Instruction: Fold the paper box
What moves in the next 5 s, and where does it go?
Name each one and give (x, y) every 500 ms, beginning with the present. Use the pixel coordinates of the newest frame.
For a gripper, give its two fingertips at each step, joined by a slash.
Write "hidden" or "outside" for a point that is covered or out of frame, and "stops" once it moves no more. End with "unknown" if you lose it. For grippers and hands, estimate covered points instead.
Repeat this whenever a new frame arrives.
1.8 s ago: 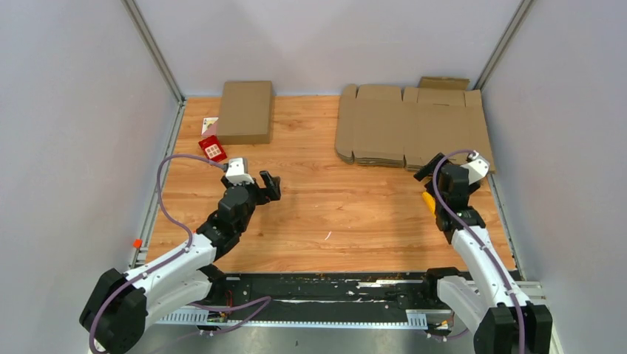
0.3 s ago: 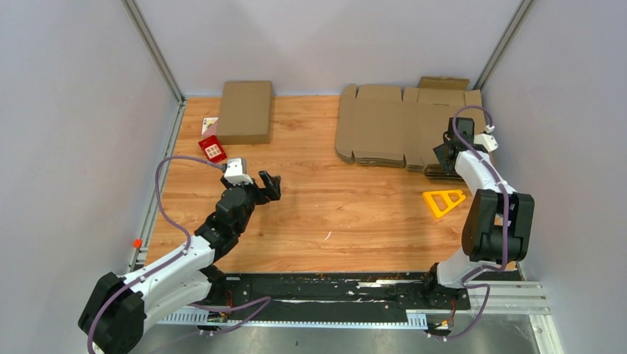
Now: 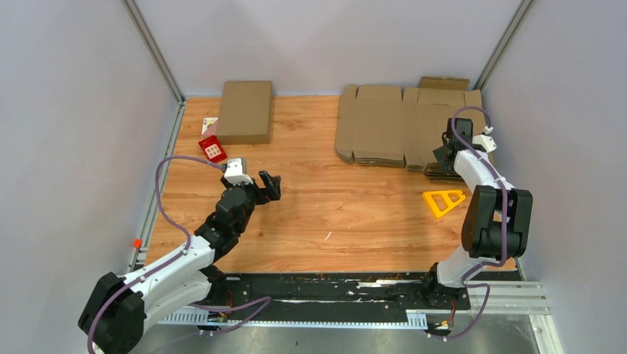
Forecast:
brown cardboard box blank: (415, 126) (415, 121) (415, 111) (402, 130) (397, 139) (397, 139) (397, 141) (381, 150) (346, 166) (343, 171) (343, 171)
robot's left gripper: (253, 178)/(277, 176) (253, 179)/(277, 176) (258, 182)/(282, 180) (259, 182)/(280, 176) (270, 182)/(289, 179) (269, 177)/(289, 175) (259, 176)/(280, 172) (253, 177)/(274, 171) (242, 183)/(262, 174) (244, 184)/(265, 176) (248, 185)/(269, 177)
robot's right gripper: (441, 158)/(445, 164) (449, 152)/(450, 153) (434, 137)/(435, 138) (378, 193)/(378, 194) (364, 190)/(390, 191) (337, 179)/(359, 162) (344, 155)/(346, 151) (335, 143)/(335, 143) (313, 189)/(328, 167) (344, 193)/(367, 179) (349, 194)/(373, 185)

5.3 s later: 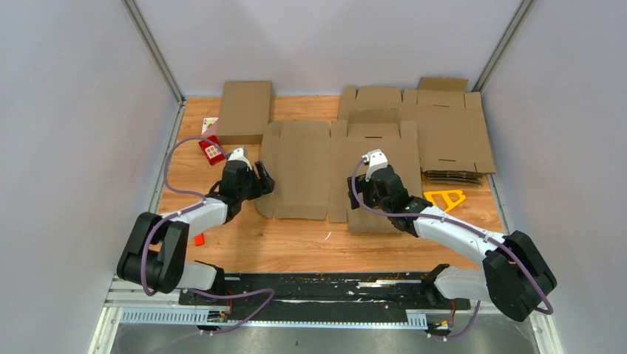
brown cardboard box blank: (343, 171) (347, 172) (344, 168) (341, 167) (341, 168) (339, 170) (336, 173) (335, 173) (334, 167) (333, 159) (332, 156)
robot's left gripper: (257, 187)/(273, 181) (268, 178)/(268, 178) (263, 173)/(263, 173) (261, 173)/(261, 173) (261, 174)/(261, 174) (261, 176)/(261, 176) (259, 182)/(262, 181) (261, 185)/(265, 184) (259, 177)/(259, 177) (263, 172)/(263, 172) (263, 172)/(263, 172)
robot's right gripper: (350, 193)/(373, 186) (352, 191)/(376, 185) (373, 180)/(398, 180) (395, 163)/(420, 169) (401, 161)/(424, 170) (397, 161)/(406, 165) (390, 165)/(396, 166) (392, 164)/(396, 165) (392, 157)/(397, 158) (383, 159)/(407, 161) (384, 153)/(406, 159)

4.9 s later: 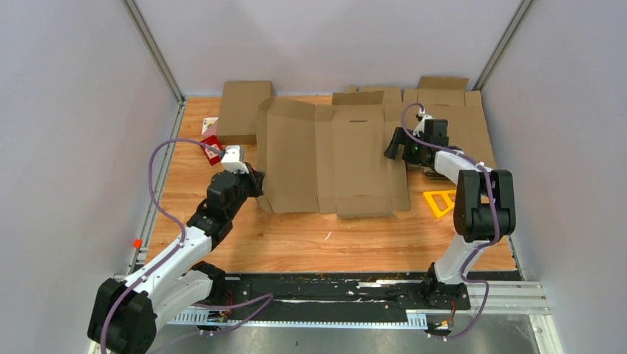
brown cardboard box blank: (332, 156) (328, 154) (319, 149) (316, 148) (318, 152) (317, 150) (314, 147) (310, 151) stops
robot's left gripper: (263, 172)/(263, 172) (262, 172)/(262, 172) (257, 171)/(257, 171) (255, 171)/(255, 171) (256, 170)/(256, 170) (255, 172)/(255, 172) (256, 171)/(256, 171) (244, 176)/(259, 176) (231, 172)/(256, 169) (223, 163)/(248, 158) (224, 147)/(239, 143)
robot's right gripper: (385, 153)/(408, 159) (388, 153)/(390, 153) (380, 148)/(381, 148) (370, 156)/(371, 156) (375, 168)/(377, 168) (379, 165)/(380, 165) (378, 157)/(379, 157) stops

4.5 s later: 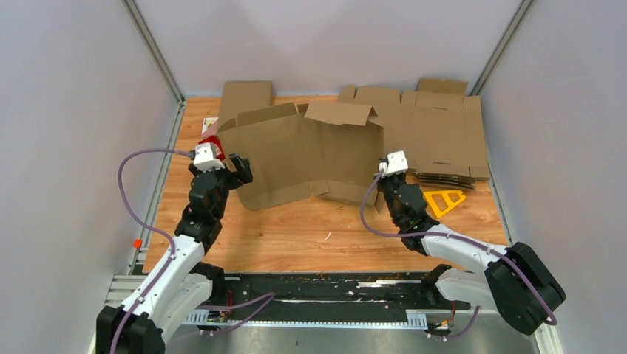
robot's left gripper: (220, 164)/(245, 158) (229, 146)/(240, 143) (250, 149)/(250, 149) (247, 166)/(247, 166) stops
robot's right gripper: (380, 159)/(381, 159) (379, 160)/(380, 159) (378, 162)/(380, 162) (378, 167)/(386, 165) (375, 169)/(388, 167) (366, 171)/(395, 164) (391, 161)/(420, 161) (384, 144)/(407, 143) (376, 125)/(393, 121) (370, 135)/(371, 135) (364, 174)/(372, 171)

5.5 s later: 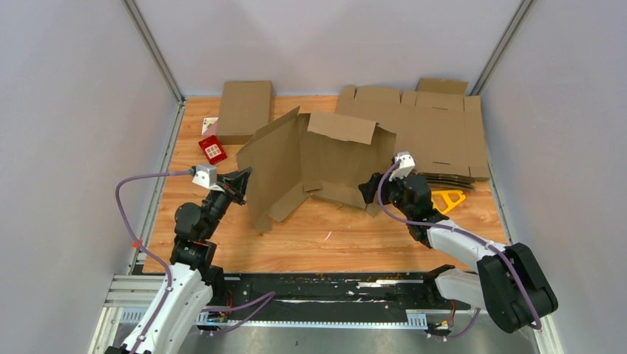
brown cardboard box blank: (313, 164) (314, 163) (314, 161) (309, 158) (310, 156) (312, 155) (312, 155) (308, 153) (307, 152) (307, 155) (308, 158)
robot's right gripper: (359, 185)/(378, 182) (368, 186)/(382, 188) (368, 192)/(379, 195) (373, 189)/(378, 190) (371, 190)/(379, 193) (376, 184)/(388, 190) (374, 170)/(386, 177) (375, 174)/(378, 176) (376, 174)/(377, 174) (376, 189)/(377, 189) (373, 190)/(373, 190)

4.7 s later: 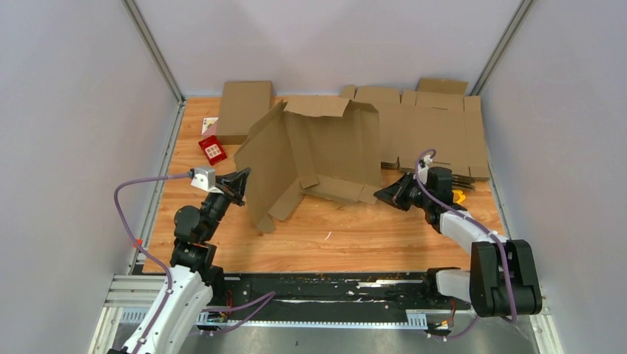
robot's left gripper: (248, 168)/(248, 168) (252, 169)/(252, 169) (259, 171)/(259, 171) (260, 171)/(260, 171) (261, 171)/(261, 171) (261, 173)/(261, 173) (261, 173)/(261, 173) (261, 173)/(261, 173) (263, 173)/(263, 173) (262, 172)/(262, 172) (258, 170)/(258, 170)
robot's right gripper: (374, 193)/(375, 193) (371, 192)/(371, 193) (356, 199)/(357, 199) (350, 194)/(351, 195) (340, 182)/(340, 184) (346, 182)/(352, 187) (358, 156)/(380, 159) (344, 162)/(364, 159) (340, 162)/(350, 160) (347, 159)/(350, 159) (356, 164)/(358, 164)

